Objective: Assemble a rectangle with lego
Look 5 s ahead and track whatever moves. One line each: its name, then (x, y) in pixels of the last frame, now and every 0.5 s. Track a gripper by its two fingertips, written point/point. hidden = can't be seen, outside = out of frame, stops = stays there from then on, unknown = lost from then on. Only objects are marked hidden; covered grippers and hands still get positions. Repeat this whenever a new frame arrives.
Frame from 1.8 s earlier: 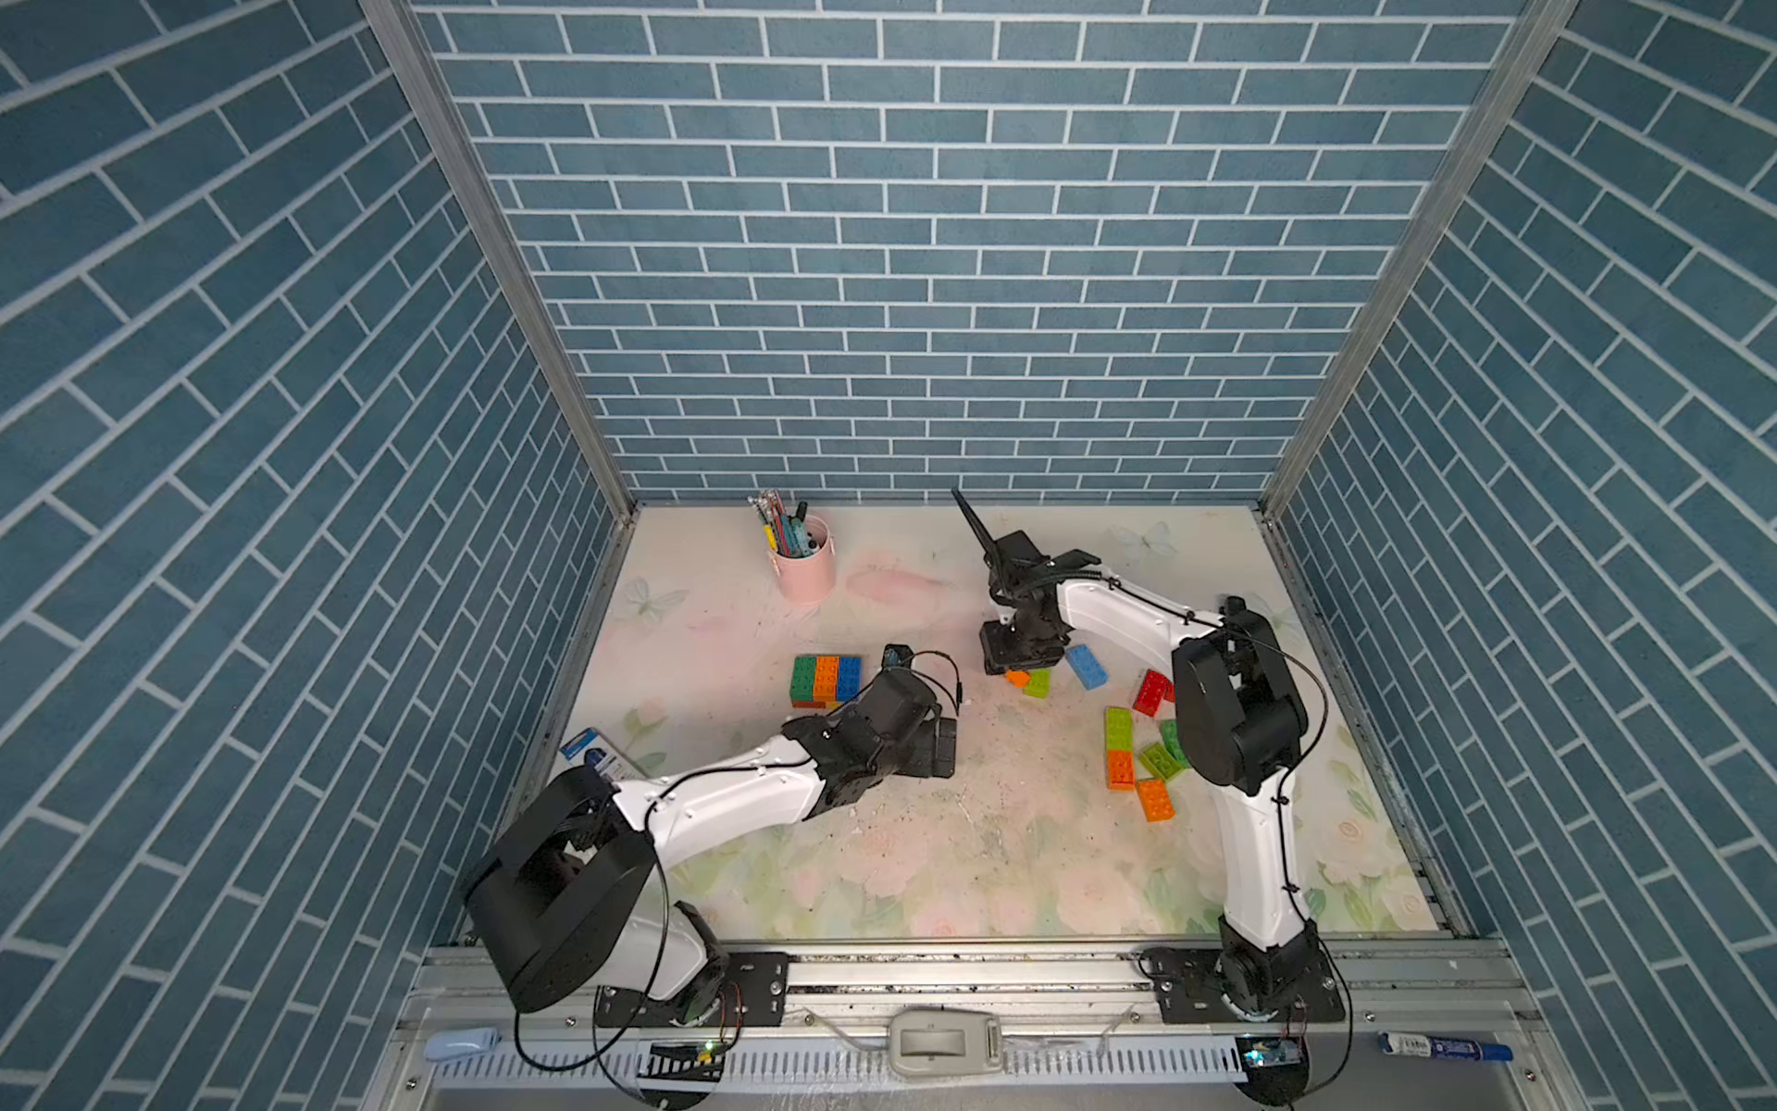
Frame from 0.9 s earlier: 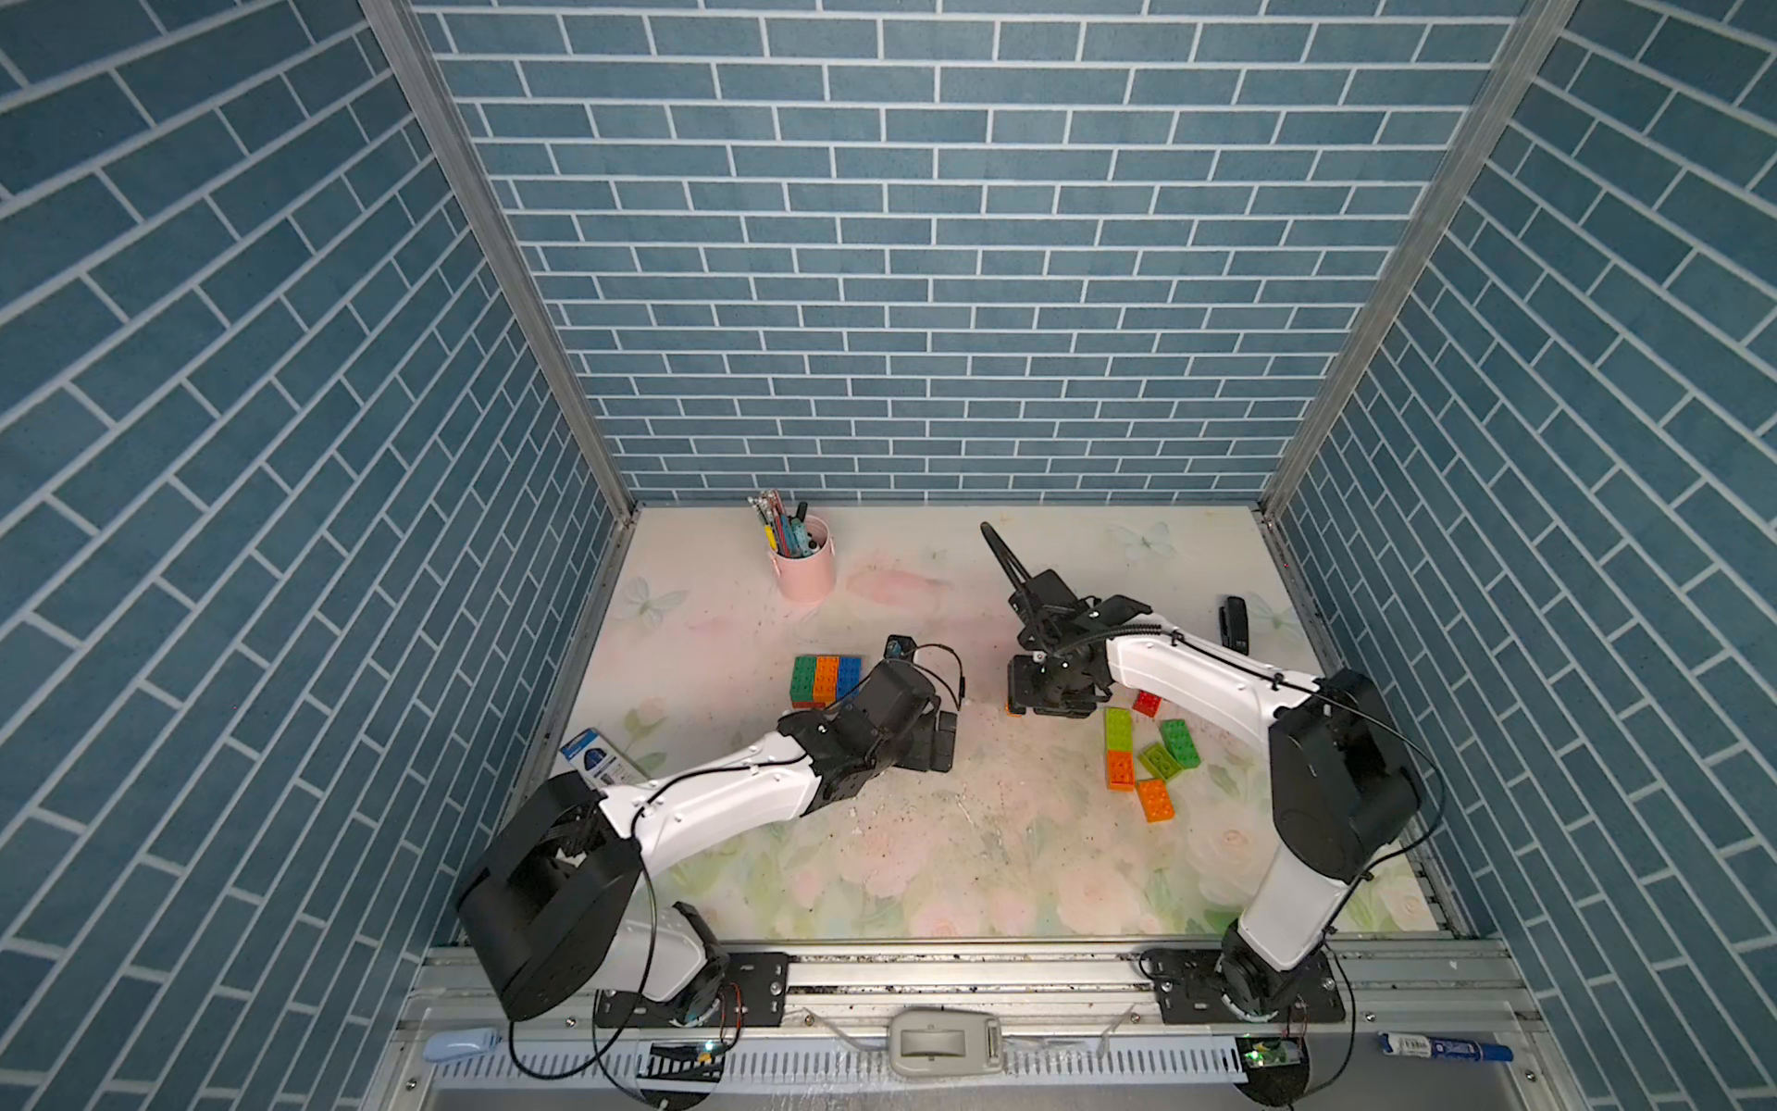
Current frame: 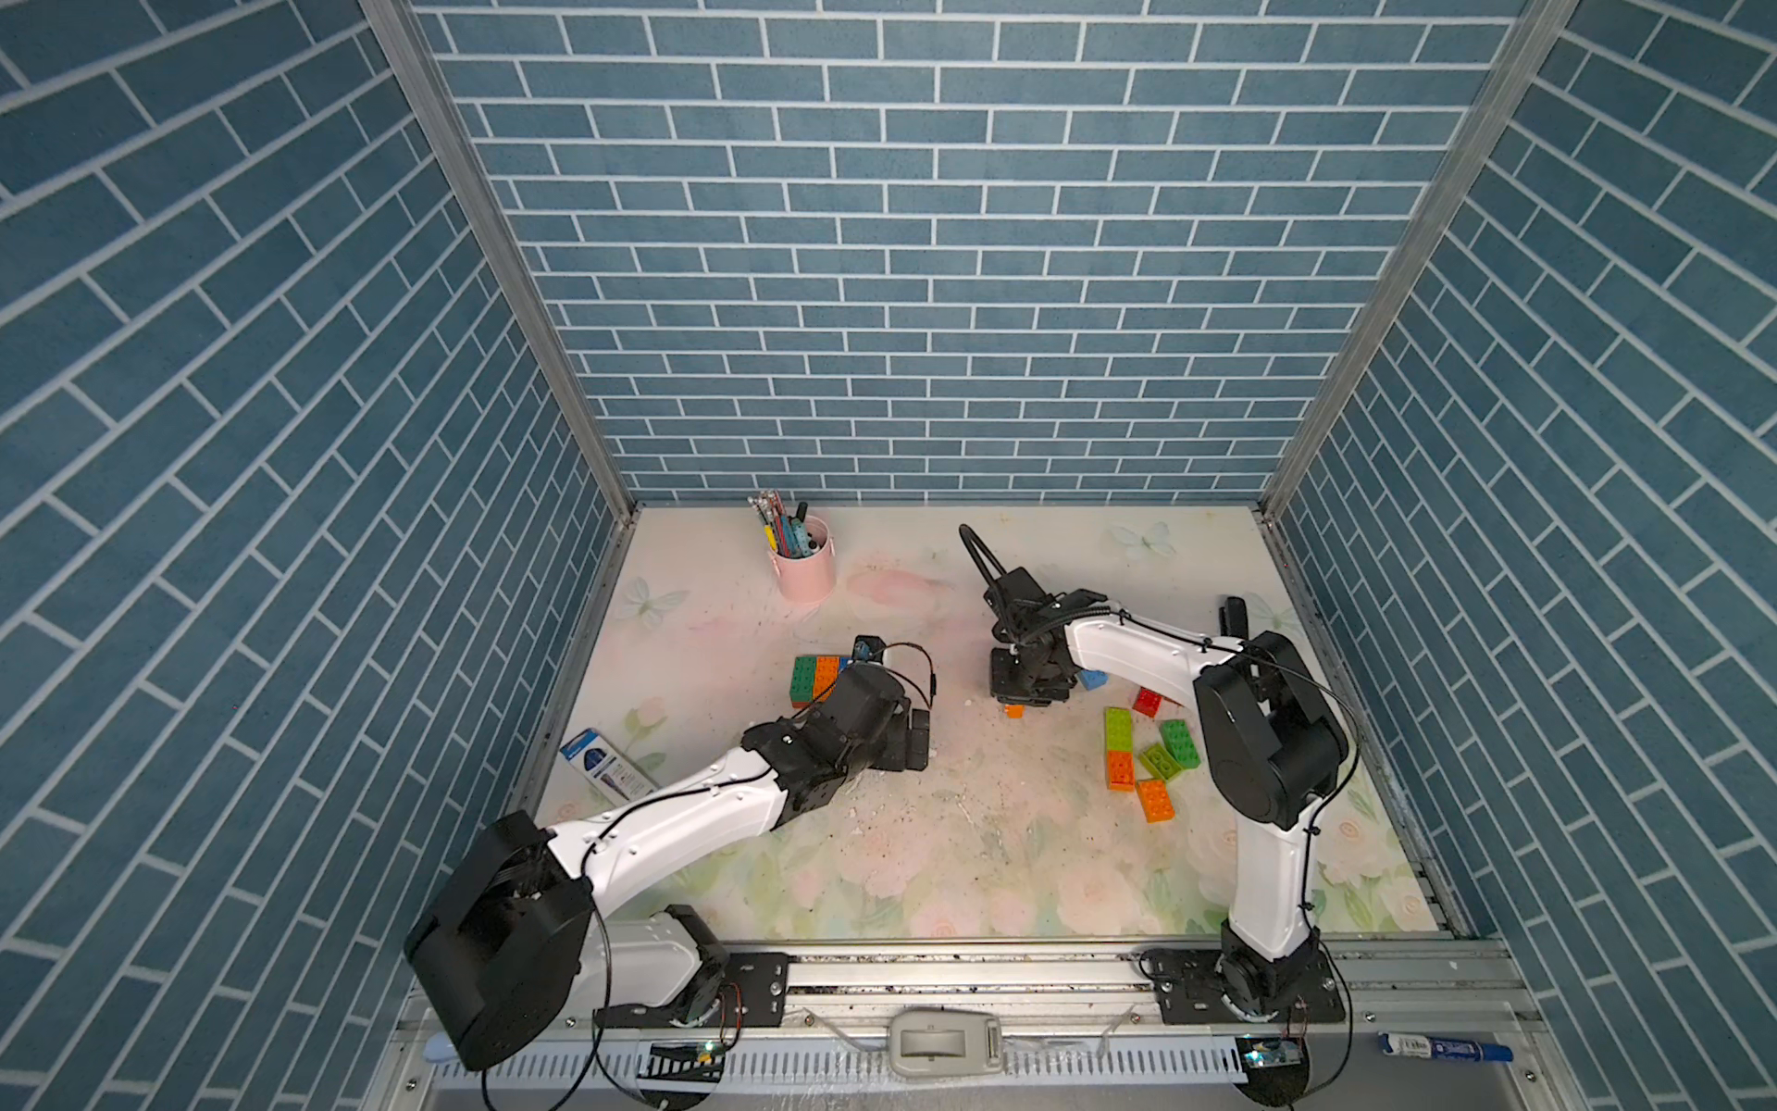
orange lego brick: (1013, 703) (961, 747) (998, 747) (970, 740) (994, 735) (1005, 732) (992, 715) (975, 689) (952, 690) (952, 691) (982, 720)
robot's left gripper: (861, 718)/(927, 725) (815, 716)/(881, 715) (821, 723)/(885, 722) (822, 723)/(885, 722) (827, 723)/(889, 722) (831, 724)/(890, 722) (853, 728)/(906, 733) (924, 740)/(975, 741) (935, 707)/(966, 701) (939, 695)/(956, 692) (989, 733)/(1008, 744)
robot's right gripper: (1004, 697)/(1017, 698) (951, 743)/(961, 745) (983, 750)/(1007, 750) (951, 730)/(962, 733) (977, 734)/(1008, 735) (979, 718)/(1010, 712) (991, 724)/(1004, 721) (966, 672)/(976, 679) (939, 671)/(948, 679) (932, 670)/(945, 682) (1038, 642)/(1061, 665)

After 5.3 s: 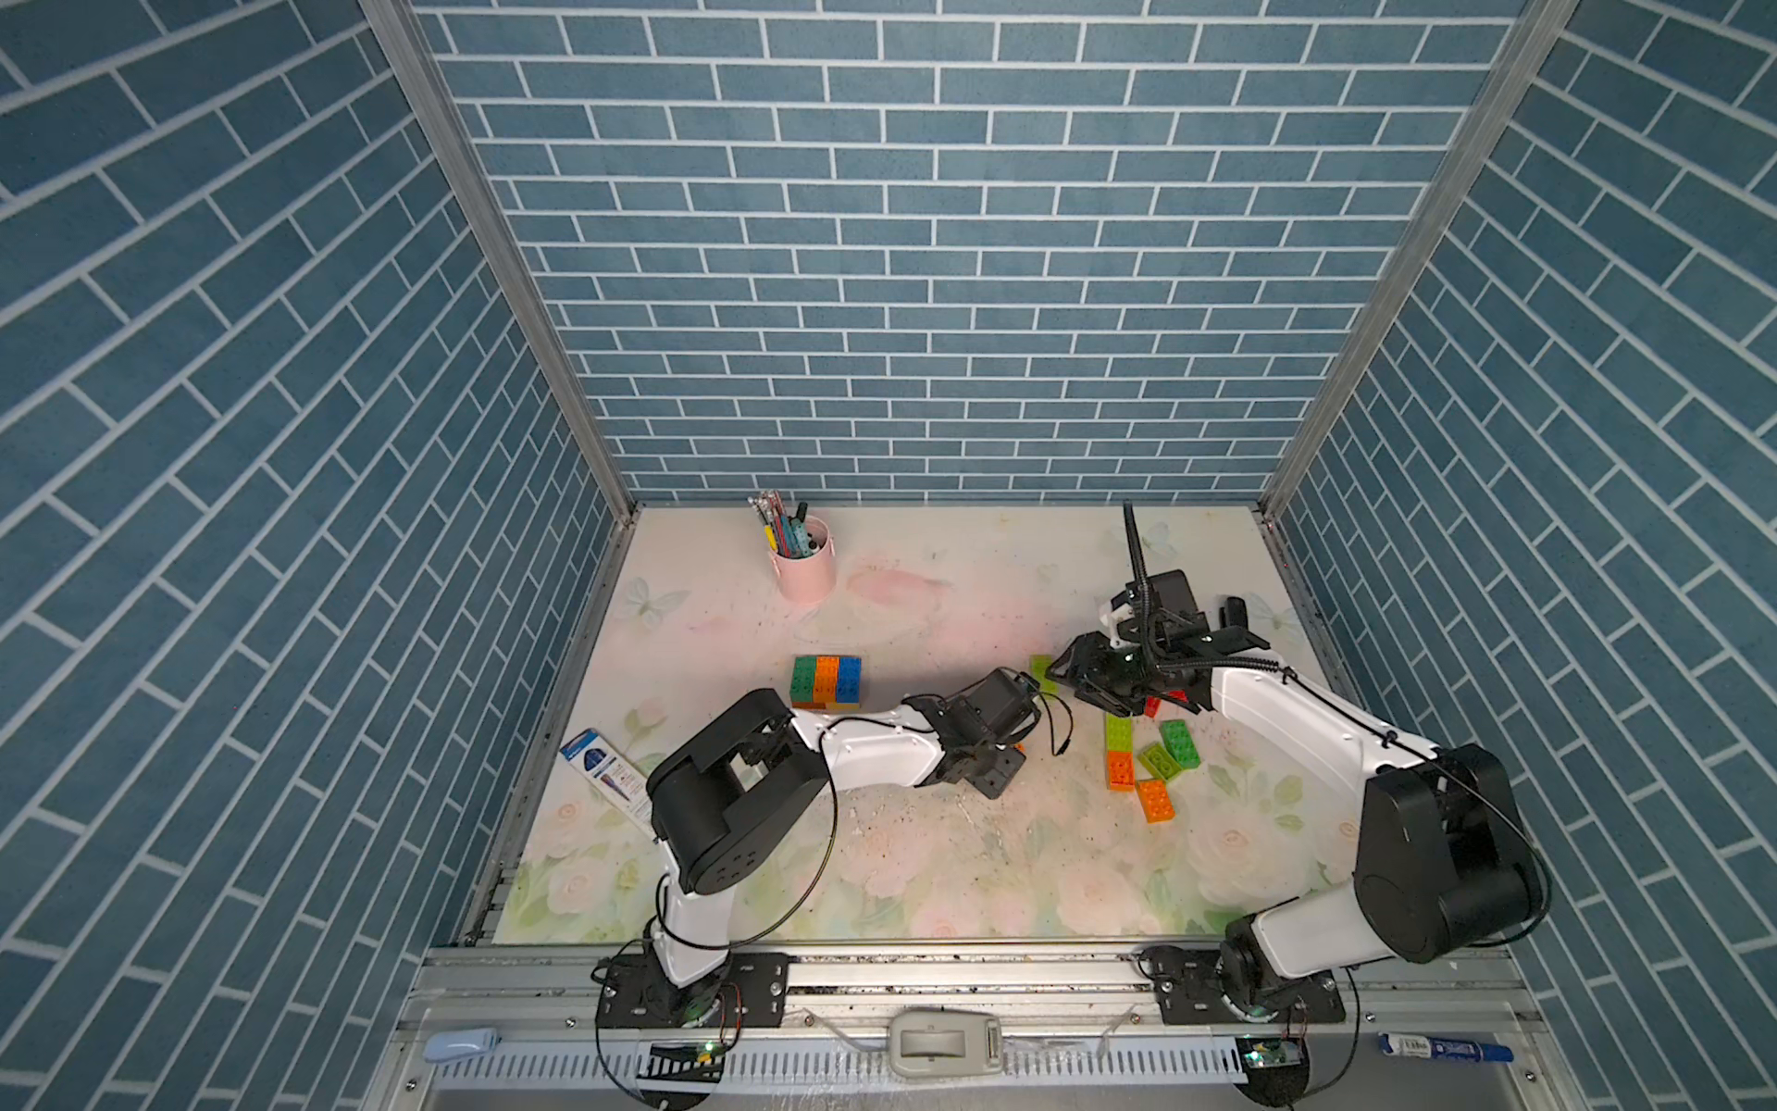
orange lego brick: (1155, 800) (1155, 800) (1155, 800) (1155, 800) (1155, 800) (1155, 800) (1155, 800) (1155, 800) (1155, 800) (1151, 785) (1079, 771)
robot's left gripper: (981, 745)/(1009, 768) (886, 690)/(929, 705) (847, 686)/(891, 691) (826, 682)/(870, 682) (823, 688)/(867, 687) (825, 689)/(868, 687) (818, 684)/(864, 683) (914, 706)/(962, 725) (918, 709)/(965, 727) (914, 706)/(961, 724) (807, 679)/(856, 676)
robot's right gripper: (1048, 672)/(1075, 690) (1009, 719)/(1044, 726) (963, 761)/(999, 763) (955, 749)/(994, 734) (958, 768)/(976, 756) (974, 738)/(989, 726) (994, 719)/(1023, 702) (1137, 803)/(1174, 800) (1143, 803)/(1180, 805) (1145, 799)/(1167, 800) (1042, 783)/(1060, 774)

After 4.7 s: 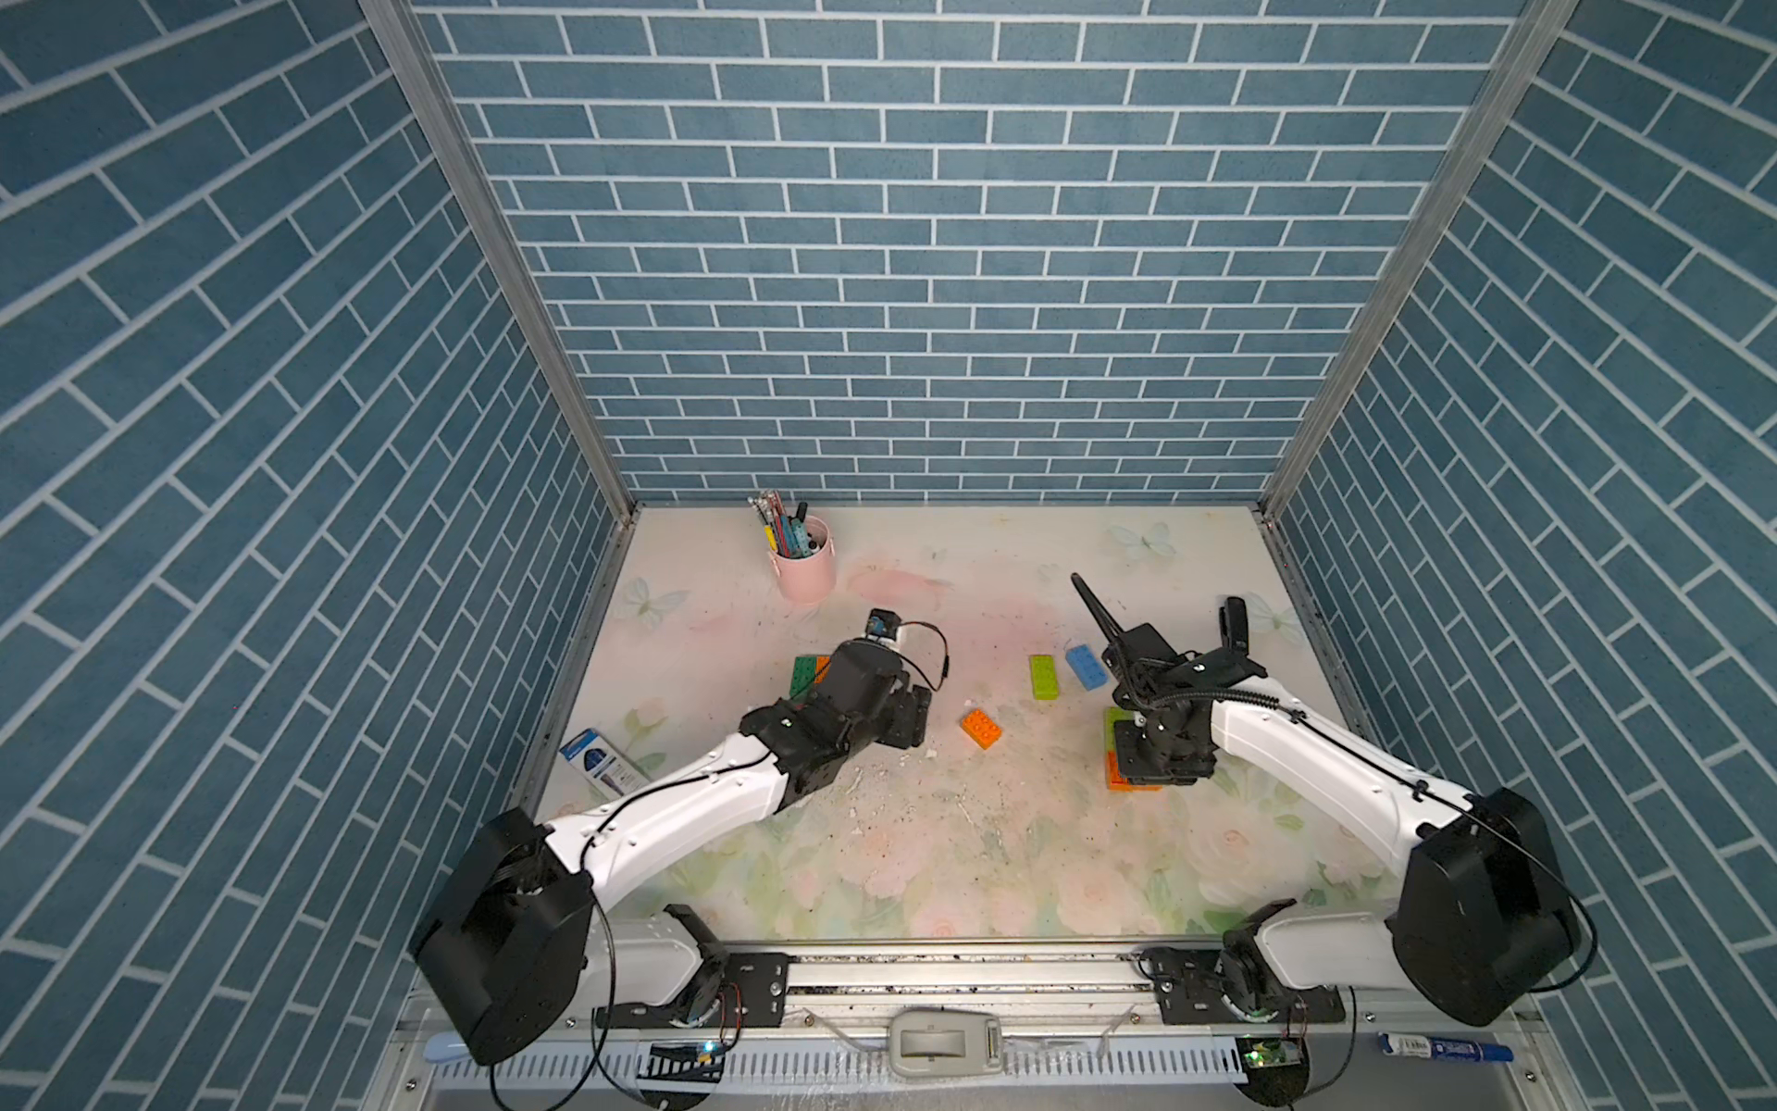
orange lego brick: (1147, 772) (1046, 770) hidden (1008, 755) stops
robot's left gripper: (883, 687)/(931, 698) (776, 688)/(824, 680) (786, 706)/(832, 697) stops
robot's right gripper: (1134, 775)/(1156, 776) (1023, 783)/(1039, 772) (1004, 775)/(1023, 759) (1003, 766)/(1018, 753) stops

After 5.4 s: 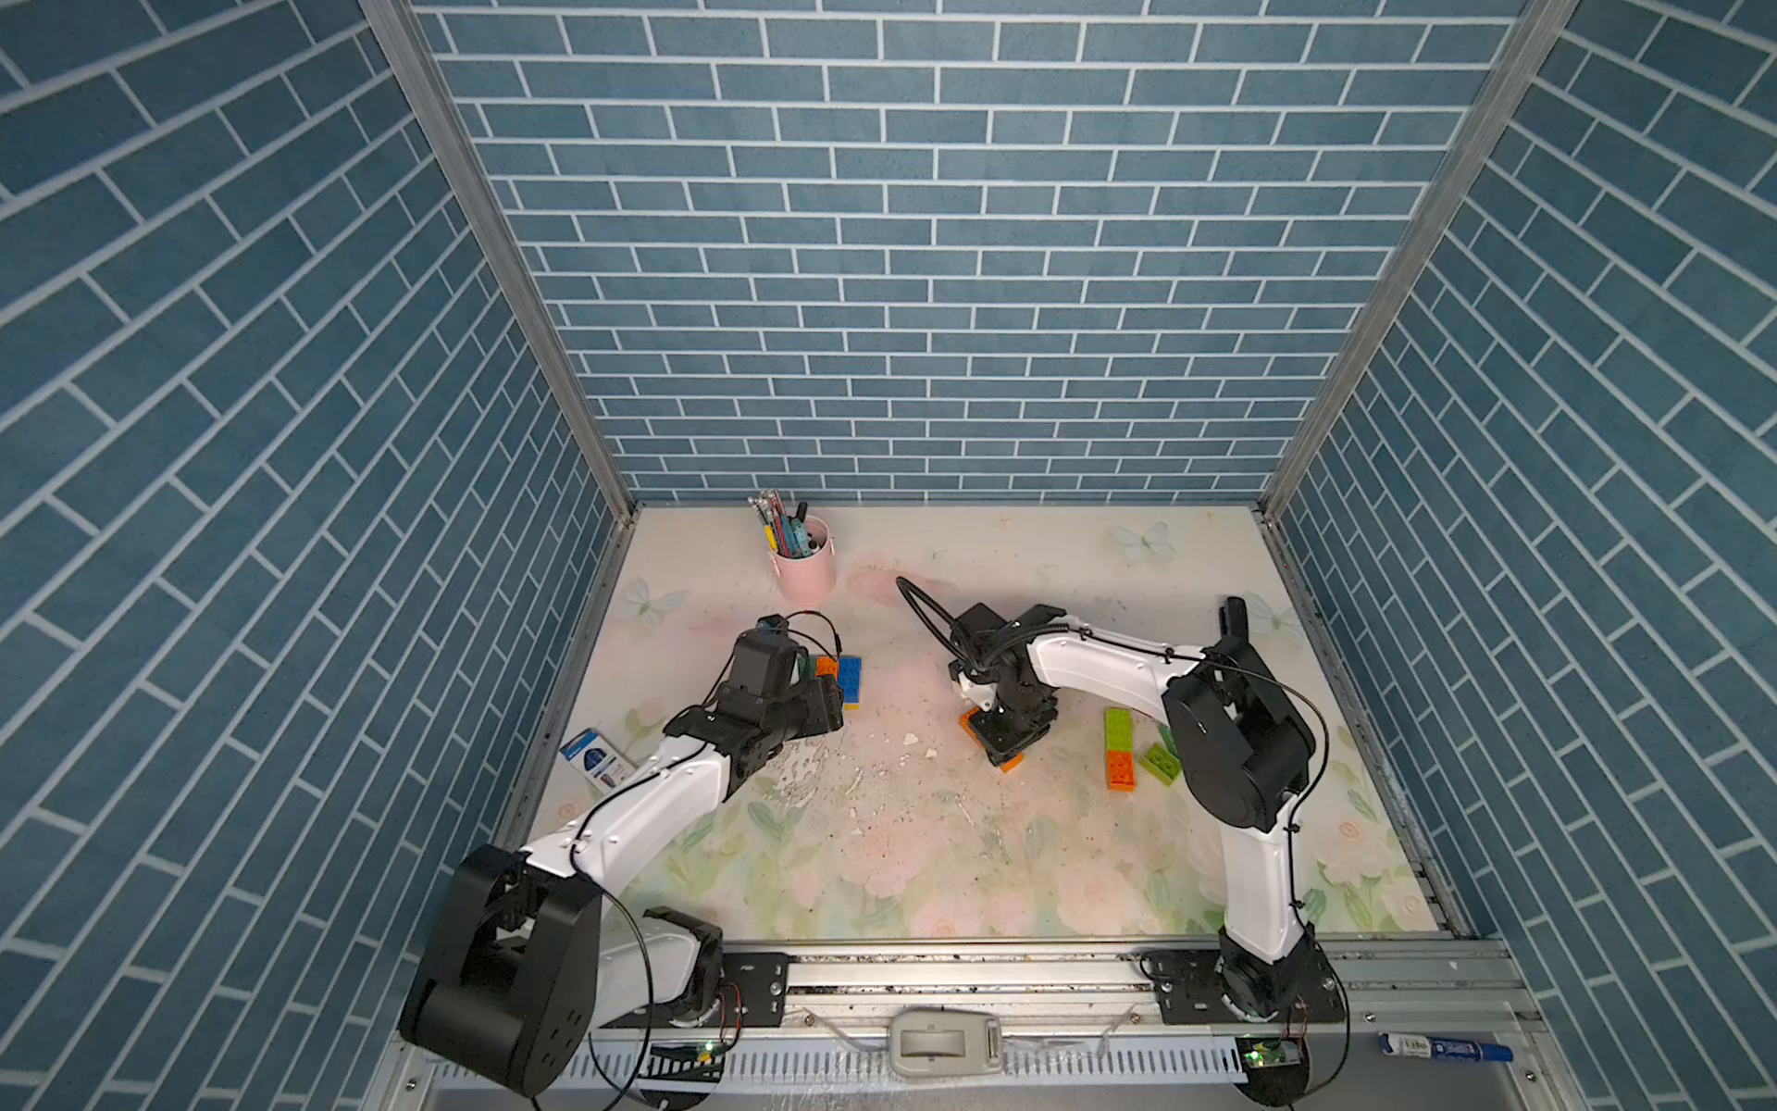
lime green lego brick: hidden hidden hidden (1044, 675) (1044, 676) (1044, 678) (965, 768) (947, 800) stops
robot's left gripper: (797, 702)/(841, 694) (797, 702)/(841, 694) (797, 702)/(841, 694) (808, 681)/(859, 679) (888, 678)/(938, 692) (857, 671)/(915, 682) (697, 696)/(752, 673) (716, 722)/(767, 698) (745, 730)/(797, 712) (759, 721)/(809, 704) (768, 721)/(818, 705)
robot's right gripper: (994, 762)/(1011, 750) (992, 762)/(1011, 749) (989, 764)/(1012, 748) (1029, 685)/(1061, 680) (1029, 669)/(1061, 666) (1031, 674)/(1048, 671) (935, 774)/(945, 755) (921, 812)/(933, 778) (938, 761)/(980, 756) (920, 775)/(977, 794) (915, 781)/(957, 799)

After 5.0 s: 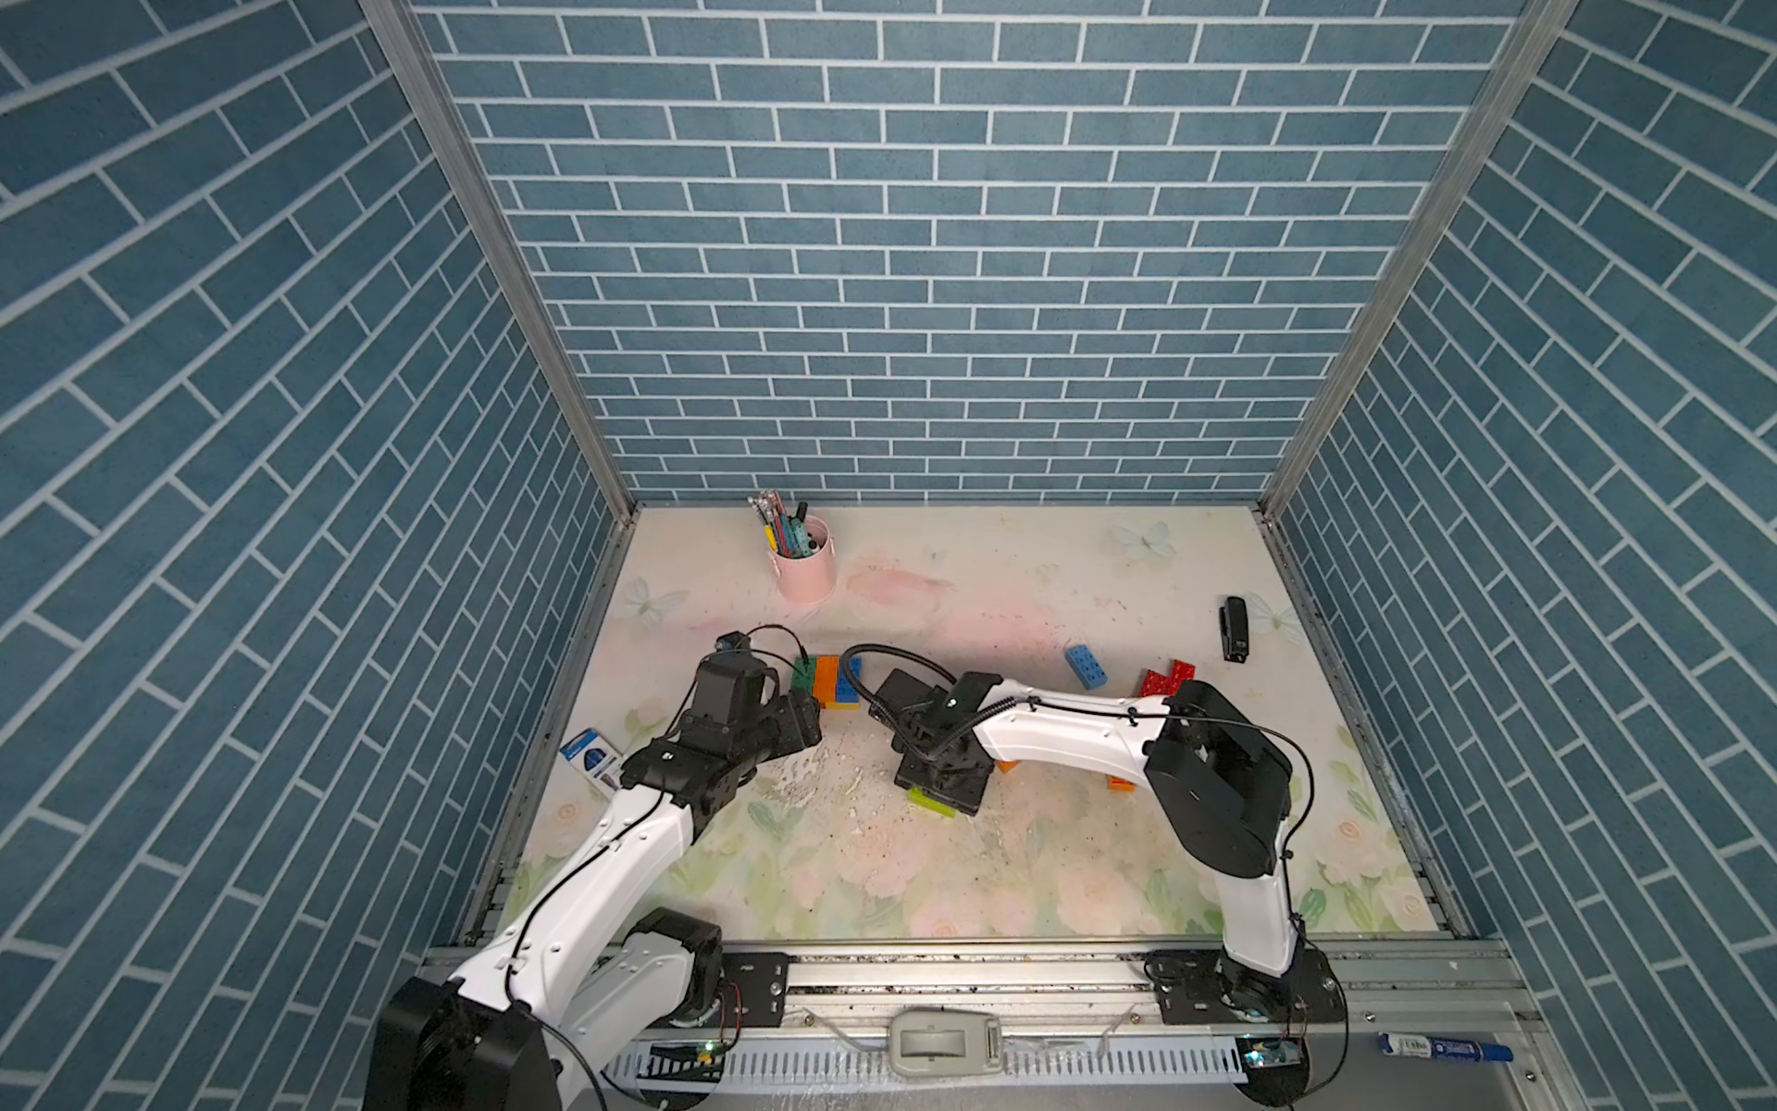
lime green lego brick: (933, 800) (958, 797) (966, 805) (966, 805) (983, 780) (1011, 739) (1012, 718) stops
robot's left gripper: (768, 721)/(818, 705) (766, 721)/(816, 706) (762, 725)/(813, 709) (761, 726)/(812, 711) (762, 726)/(813, 711) (864, 743)/(919, 759) (858, 732)/(914, 754) stops
robot's right gripper: (915, 781)/(957, 799) (931, 793)/(976, 786) (937, 814)/(988, 792) (936, 814)/(984, 793) (941, 799)/(983, 781) (994, 740)/(1032, 718) (985, 728)/(1018, 705) stops

